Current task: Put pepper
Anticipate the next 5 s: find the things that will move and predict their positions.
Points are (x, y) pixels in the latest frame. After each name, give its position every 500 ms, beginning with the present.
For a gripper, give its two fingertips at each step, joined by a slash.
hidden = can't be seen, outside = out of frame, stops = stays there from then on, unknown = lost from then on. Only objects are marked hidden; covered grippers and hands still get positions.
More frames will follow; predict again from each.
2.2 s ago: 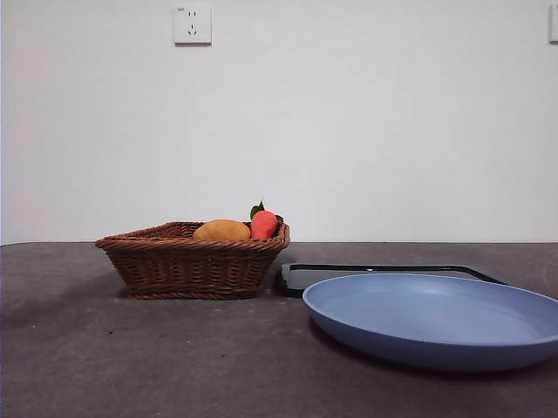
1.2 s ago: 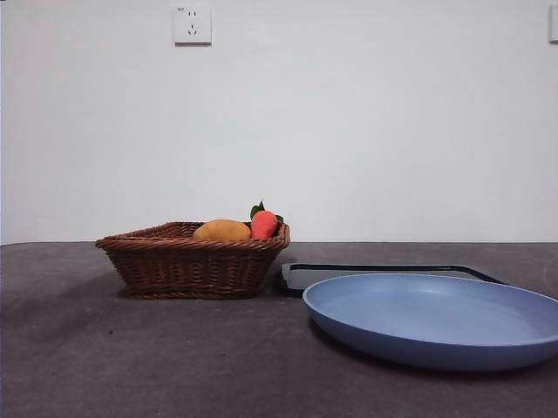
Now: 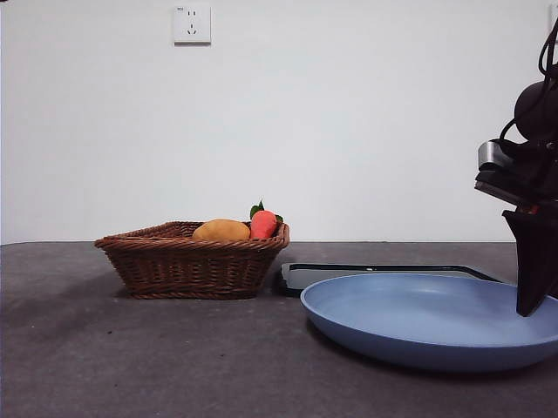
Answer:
blue plate: (439, 321) (450, 181) (475, 87) (485, 58) (465, 116) (418, 171) (399, 188) (404, 193) (409, 231) (399, 260) (398, 266)
green pepper: hidden hidden hidden hidden (208, 117) (308, 149) (367, 170) (390, 182) (410, 226) (403, 258) (402, 262)
left gripper: outside (73, 91)/(122, 60) (163, 203)/(211, 193) (186, 268)/(220, 264) (195, 152)/(224, 153) (301, 158)/(329, 158) (351, 181)/(388, 182) (349, 147)/(391, 139) outside outside outside
right gripper: (523, 315)/(541, 326) (539, 165)/(550, 175) outside outside (555, 113)/(556, 123) (508, 162)/(516, 170) (487, 184)/(498, 191) (493, 188)/(503, 196) (491, 227)/(500, 234) (471, 258)/(478, 264) (467, 235)/(488, 243)

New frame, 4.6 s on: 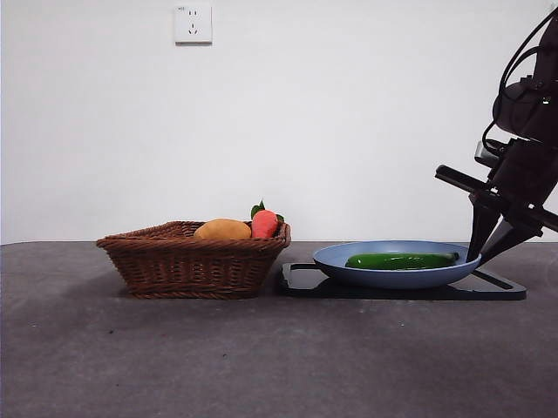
right gripper: (467, 262)/(474, 267) (467, 231)/(490, 239) outside outside outside outside outside outside outside outside outside

